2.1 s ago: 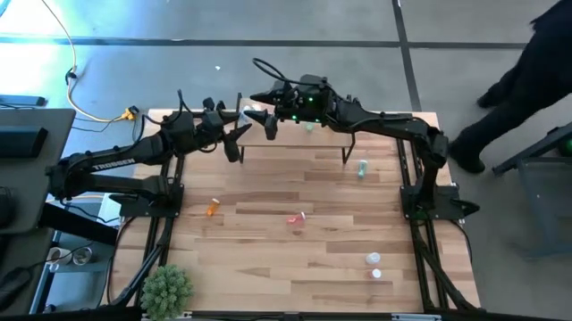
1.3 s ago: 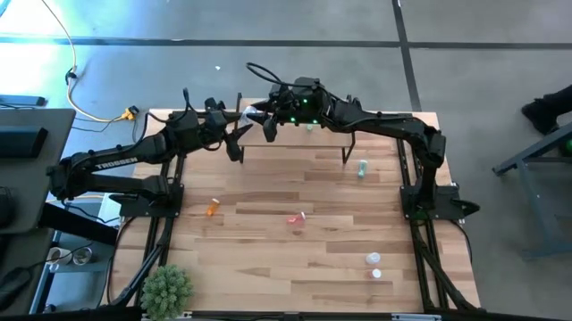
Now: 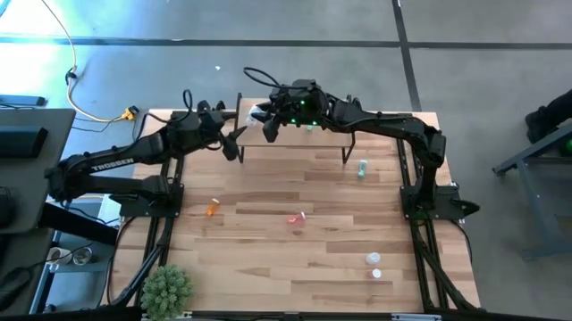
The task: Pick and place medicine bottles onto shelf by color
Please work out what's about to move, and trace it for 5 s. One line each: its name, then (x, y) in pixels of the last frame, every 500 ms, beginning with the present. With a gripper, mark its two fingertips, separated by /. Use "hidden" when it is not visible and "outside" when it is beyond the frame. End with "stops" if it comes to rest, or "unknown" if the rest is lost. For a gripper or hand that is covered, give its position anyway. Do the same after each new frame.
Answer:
white medicine bottle: (254, 116) (255, 121) (256, 129) stops
robot's left gripper: (239, 114)/(247, 126) (225, 108)/(235, 119) (220, 105)/(231, 116) (220, 107)/(230, 118) (220, 107)/(230, 118) (220, 107)/(230, 118) (220, 111)/(230, 122) (219, 111)/(229, 122) (219, 111)/(229, 122) (219, 110)/(229, 122) (220, 120)/(229, 132)
robot's right gripper: (252, 114)/(256, 109) (252, 119)/(255, 114) (254, 130)/(256, 123) (255, 128)/(257, 121) (254, 128)/(257, 121) (252, 128)/(256, 119) (252, 124)/(256, 114) (253, 146)/(253, 136) (255, 147)/(256, 137) (255, 142)/(257, 132) (256, 142)/(259, 132)

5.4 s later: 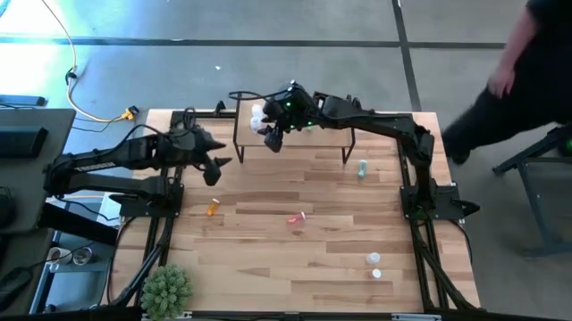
orange medicine bottle: (213, 207) (213, 207) (213, 207) (213, 207) hidden hidden hidden (275, 201) (286, 191) (302, 178) (309, 167)
robot's left gripper: (227, 145)/(232, 158) (213, 177)/(222, 184) (209, 194)/(220, 201) (204, 205)/(216, 212) (203, 207)/(215, 213) (207, 210)/(217, 216) (213, 213)/(217, 216) (253, 208)/(256, 211) (286, 194)/(288, 198) (302, 182)/(303, 187) (312, 169)/(312, 175)
robot's right gripper: (258, 132)/(262, 123) (264, 118)/(268, 108) (271, 121)/(275, 111) (271, 122)/(275, 112) (272, 123)/(276, 113) (274, 121)/(277, 110) (277, 123)/(280, 112) (290, 122)/(294, 112) (307, 134)/(308, 124) (309, 153)/(307, 143) (309, 162)/(305, 151)

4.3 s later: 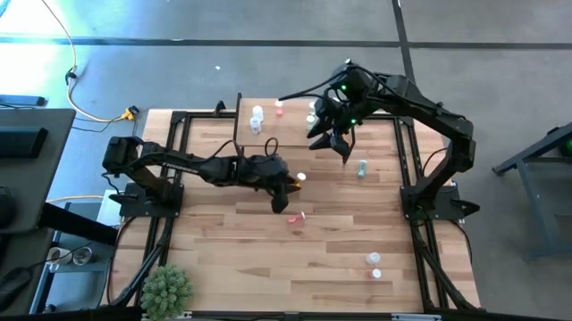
orange medicine bottle: (298, 181) (308, 174) (311, 158) (311, 154) (312, 150) (312, 148) (314, 139) (336, 113) (336, 120) (336, 128) (336, 135)
robot's left gripper: (299, 184)/(300, 188) (309, 174)/(310, 179) (315, 160)/(316, 165) (314, 151)/(315, 157) (314, 149)/(315, 155) (313, 148)/(315, 154) (307, 144)/(310, 157) (296, 129)/(300, 143) (283, 116)/(290, 130) stops
robot's right gripper: (310, 148)/(308, 138) (308, 160)/(305, 150) (311, 159)/(310, 148) (312, 152)/(312, 141) (310, 149)/(310, 142) (310, 147)/(311, 141) (312, 141)/(313, 135) (332, 114)/(334, 108) (339, 117)/(342, 112) (334, 134)/(337, 129) (333, 136)/(335, 131)

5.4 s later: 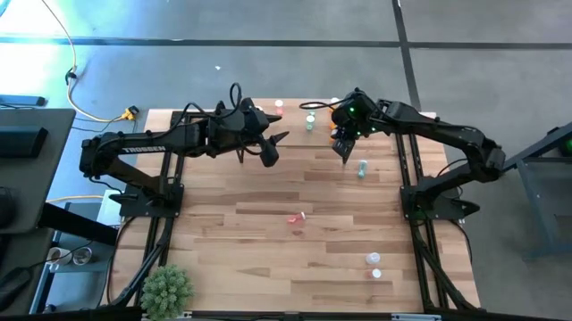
robot's left gripper: (282, 118)/(289, 131) (282, 118)/(289, 131) (282, 118)/(289, 131) (281, 120)/(287, 133) (281, 120)/(286, 134) (275, 121)/(280, 135) (271, 121)/(275, 135) (269, 130)/(275, 143) (271, 148)/(276, 161) (271, 158)/(276, 171) (271, 162)/(276, 176)
robot's right gripper: (331, 137)/(334, 132) (331, 137)/(334, 132) (330, 138)/(335, 130) (332, 135)/(336, 127) (335, 144)/(340, 137) (342, 166)/(349, 162) (353, 194)/(361, 191) (368, 224)/(374, 217) (388, 256)/(392, 246) (392, 286)/(395, 275) (394, 305)/(399, 295)

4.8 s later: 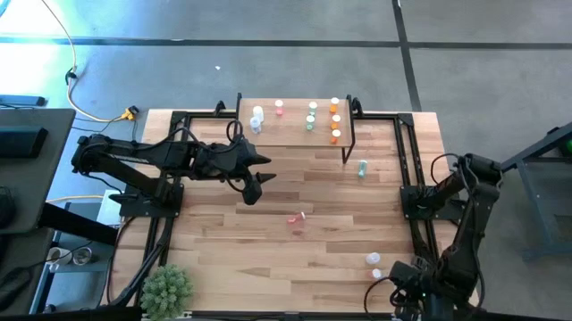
white medicine bottle: (376, 274) (376, 274) (376, 274) (376, 274) (376, 274) (376, 273) (366, 277) (352, 282) hidden hidden hidden
robot's left gripper: (271, 161)/(276, 175) (272, 164)/(276, 178) (272, 164)/(276, 178) (272, 164)/(276, 178) (272, 164)/(276, 178) (272, 164)/(276, 178) (274, 171)/(275, 186) (272, 186)/(269, 200) (252, 181)/(248, 195) (251, 178)/(246, 192) (237, 159)/(235, 173)
robot's right gripper: (394, 300)/(398, 289) (384, 302)/(389, 293) (379, 297)/(384, 288) (375, 285)/(381, 276) (369, 278)/(375, 269) (368, 272)/(372, 268) (362, 283)/(365, 280) (336, 284)/(339, 281) (305, 262)/(309, 258) (287, 236)/(290, 231) (277, 212)/(280, 207)

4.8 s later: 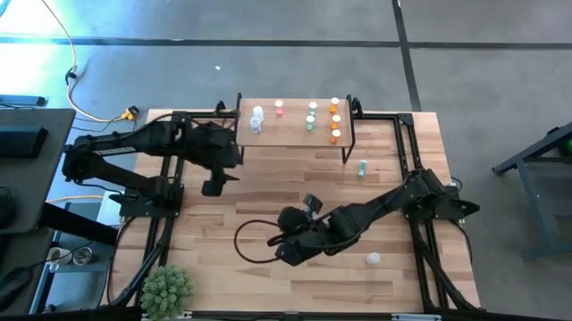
white medicine bottle: hidden hidden (266, 157) (267, 140) (271, 123) (272, 120) (272, 119) (271, 117) (269, 116) (264, 114) (260, 111)
robot's left gripper: (243, 166)/(240, 180) (232, 155)/(230, 169) (244, 143)/(243, 159) (248, 139)/(247, 155) (261, 134)/(261, 151) (263, 129)/(266, 145) (264, 129)/(266, 145) (265, 130)/(267, 146) (265, 129)/(267, 145) (265, 133)/(268, 149) (267, 135)/(270, 152)
robot's right gripper: (280, 224)/(283, 220) (269, 192)/(270, 187) (262, 171)/(262, 166) (261, 150)/(261, 145) (264, 133)/(264, 129) (265, 129)/(265, 125) (266, 127)/(266, 124) (266, 127)/(266, 124) (261, 127)/(262, 124) (259, 124)/(259, 122) (256, 122)/(257, 119)

